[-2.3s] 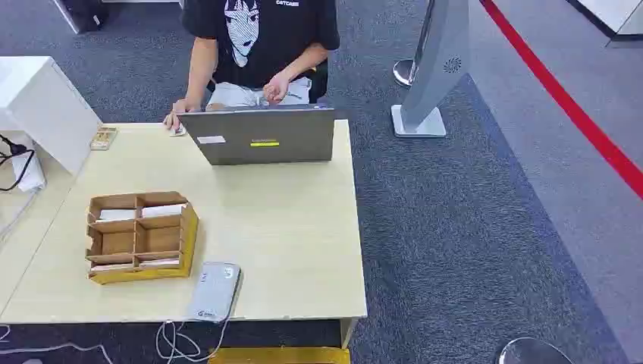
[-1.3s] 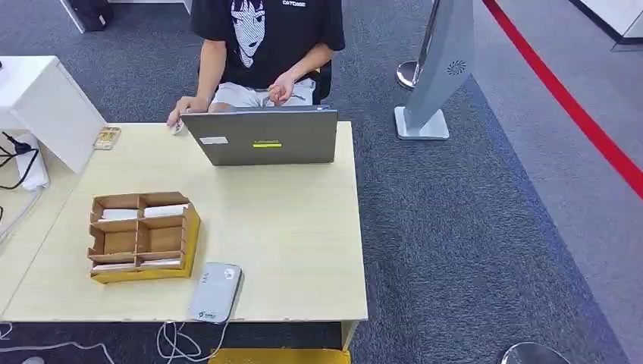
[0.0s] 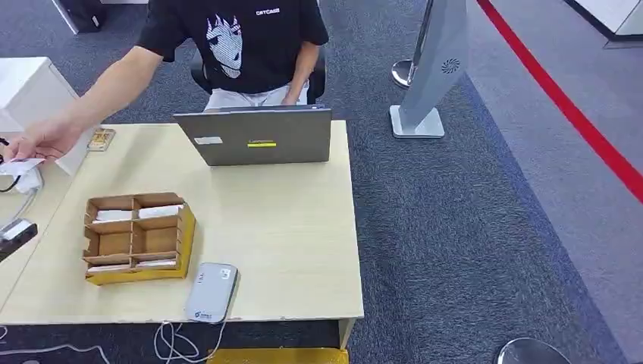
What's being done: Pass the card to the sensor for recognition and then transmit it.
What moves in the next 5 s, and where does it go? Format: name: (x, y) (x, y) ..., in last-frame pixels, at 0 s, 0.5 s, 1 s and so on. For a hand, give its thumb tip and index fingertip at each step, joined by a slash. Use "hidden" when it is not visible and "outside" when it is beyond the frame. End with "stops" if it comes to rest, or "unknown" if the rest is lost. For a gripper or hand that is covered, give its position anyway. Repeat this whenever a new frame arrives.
white ID card: (20, 167) (23, 174) (26, 181) (29, 177) (70, 211) (120, 255) (170, 299) (174, 299) (179, 300) (168, 280) (113, 251)
tan printed card: (100, 139) (100, 139) (99, 140) (98, 140) (104, 154) (111, 173) (118, 191) (113, 226) (107, 261) (103, 271) (102, 272)
human hand on the left: (10, 159)/(3, 158) (16, 166)/(8, 165) (21, 174)/(13, 172) (86, 146)/(71, 150) (104, 151)/(90, 158) (105, 167)/(96, 175) (106, 182)/(102, 192) (97, 219)/(92, 230) (87, 257)/(82, 268) (73, 257)/(59, 281) (78, 238)/(62, 258)
robot hand: outside outside (20, 185)/(20, 170) (28, 179)/(27, 166) (70, 210)/(66, 199) (121, 249)/(113, 242) (171, 289)/(160, 285) (176, 289)/(165, 285) (181, 290)/(170, 286) (165, 275)/(154, 270) (114, 251)/(106, 243)

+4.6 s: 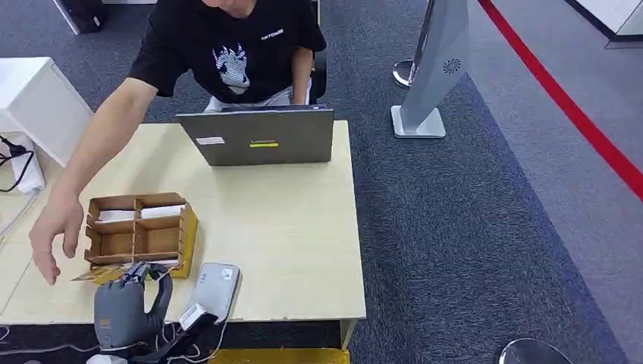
white ID card: (165, 274) (100, 245) (60, 216) (114, 161) (131, 138) (121, 139) stops
human hand on the left: (70, 255)/(53, 283) (80, 234)/(64, 252) (74, 210)/(54, 223) (124, 157)/(109, 164) (140, 130)/(128, 137) (109, 133)/(93, 142) (104, 139)/(91, 146) (106, 147)/(94, 154) (104, 141)/(92, 148) (102, 135)/(90, 143) (130, 71)/(117, 82)
human hand on the right: (292, 110)/(297, 117) (293, 110)/(298, 117) (293, 110)/(298, 117) (292, 109)/(297, 116) (289, 107)/(294, 114) (287, 104)/(293, 112) (286, 104)/(293, 112) (286, 104)/(293, 112) (287, 104)/(294, 112) (287, 104)/(294, 112) (312, 66)/(309, 80)
robot hand: (161, 272)/(150, 266) (102, 246)/(95, 238) (73, 240)/(55, 214) (83, 252)/(38, 204) (132, 270)/(90, 214) (139, 286)/(104, 223) (104, 276)/(69, 219) (102, 267)/(73, 212) (110, 268)/(83, 214) (117, 269)/(93, 215) (150, 287)/(135, 232)

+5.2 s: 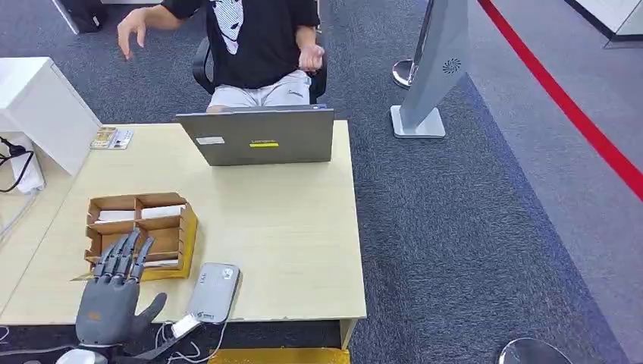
tan printed card: (102, 272) (102, 272) (102, 272) (102, 272) (104, 272) (110, 272) (117, 270) stops
wooden organizer box: (141, 238) (141, 238) (141, 238) (141, 238) (142, 238) (147, 238) (154, 239) stops
human hand on the left: (142, 45)/(128, 58) outside outside outside outside outside outside outside outside outside (167, 134)/(145, 142)
robot hand: (164, 295)/(152, 238) (161, 309)/(151, 247) (138, 266)/(130, 205) (142, 272)/(136, 212) (145, 282)/(142, 222) (149, 283)/(148, 224) (153, 285)/(156, 225) (157, 285)/(162, 225) (159, 285)/(166, 226) (164, 289)/(179, 232) (157, 296)/(178, 238)

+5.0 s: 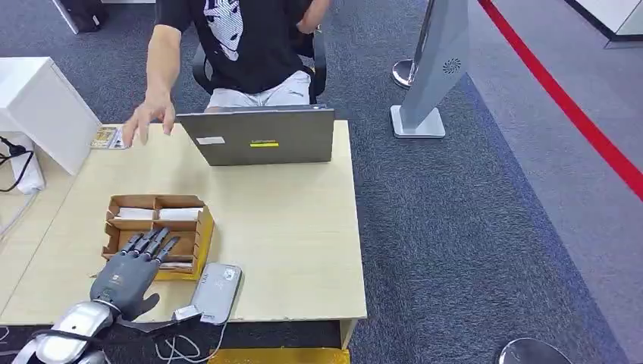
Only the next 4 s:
tan printed card: (121, 270) (124, 270) (139, 256) (144, 241) (121, 249) (97, 258) (111, 217) (150, 142) (130, 128)
human hand on the left: (167, 134)/(145, 142) (178, 192)/(156, 218) (178, 192)/(157, 218) (162, 199)/(141, 225) (121, 219)/(101, 242) (81, 239)/(62, 259) (95, 208)/(80, 222) (145, 141)/(136, 150) (134, 130)/(121, 136)
human hand on the right: outside outside (375, 0)/(376, 9) (375, 0)/(375, 8) (372, 0)/(369, 5) (369, 0)/(364, 2) (368, 16)/(363, 20) (369, 43)/(364, 51) (368, 63)/(364, 71)
robot hand: (157, 296)/(178, 238) (152, 288)/(165, 248) (150, 261)/(154, 249) (132, 238)/(130, 223) (86, 226)/(76, 206) (41, 214)/(22, 188) outside outside outside

